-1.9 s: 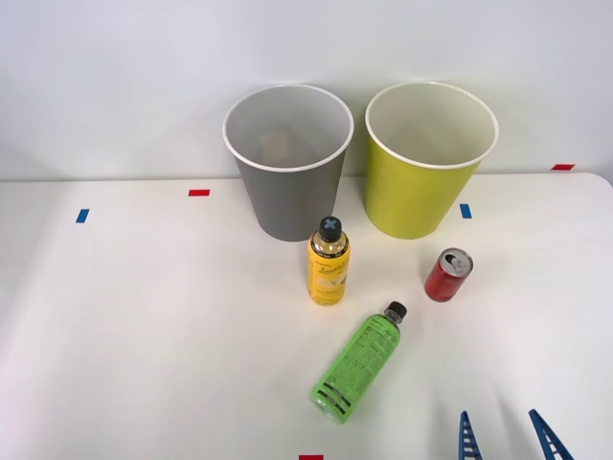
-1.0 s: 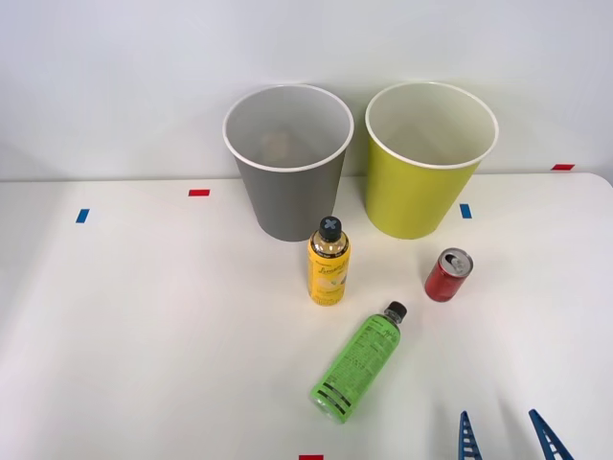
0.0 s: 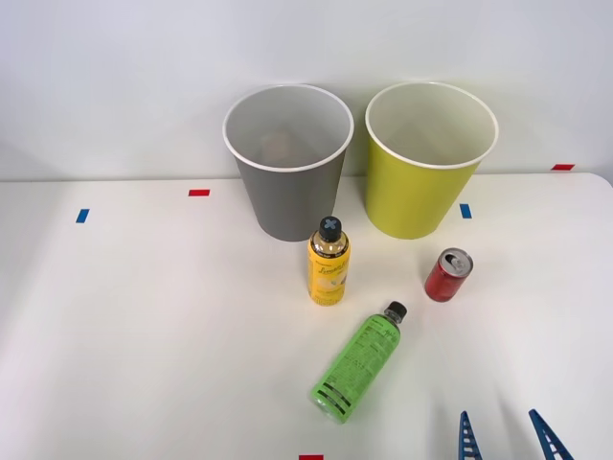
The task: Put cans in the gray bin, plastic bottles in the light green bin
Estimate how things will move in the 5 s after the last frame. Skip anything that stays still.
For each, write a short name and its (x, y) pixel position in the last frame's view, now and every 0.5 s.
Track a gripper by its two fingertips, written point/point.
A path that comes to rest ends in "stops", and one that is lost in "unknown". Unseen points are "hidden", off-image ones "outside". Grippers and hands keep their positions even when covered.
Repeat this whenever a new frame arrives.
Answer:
red soda can: (448, 275) (448, 275) (448, 275) (448, 275) (448, 275) (448, 275) (448, 275) (450, 276) (455, 273) (454, 265) (437, 212)
robot's right gripper: (468, 417)/(530, 415) (469, 422)/(531, 422) (470, 394)/(531, 394) (451, 335)/(506, 336) (441, 298)/(491, 301) (431, 278)/(480, 280) (424, 261)/(471, 262) (440, 261)/(460, 261) (452, 255)/(453, 255) (456, 246)/(457, 245) (431, 196)/(432, 195)

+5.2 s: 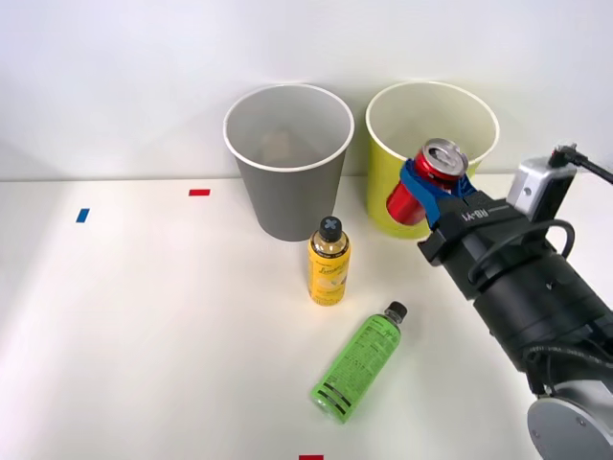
red soda can: (427, 182) (385, 147) (343, 113) (304, 80) hidden hidden hidden hidden hidden hidden hidden
robot's right gripper: (419, 160)/(421, 160) (368, 92)/(369, 92) (321, 63)/(323, 63) (288, 65)/(304, 61) (261, 76)/(318, 60) (291, 91)/(354, 69) (391, 177)/(454, 163) (468, 265)/(538, 254) (505, 317)/(578, 322) (528, 335)/(605, 346) (529, 342)/(608, 356)

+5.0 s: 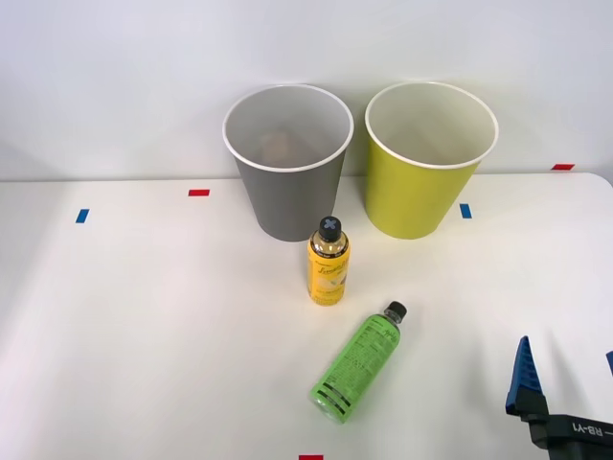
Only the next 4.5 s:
robot's right gripper: (529, 342)/(608, 356) (510, 331)/(579, 345) (487, 377)/(560, 378) (477, 412)/(554, 415) (465, 424)/(542, 426) stops

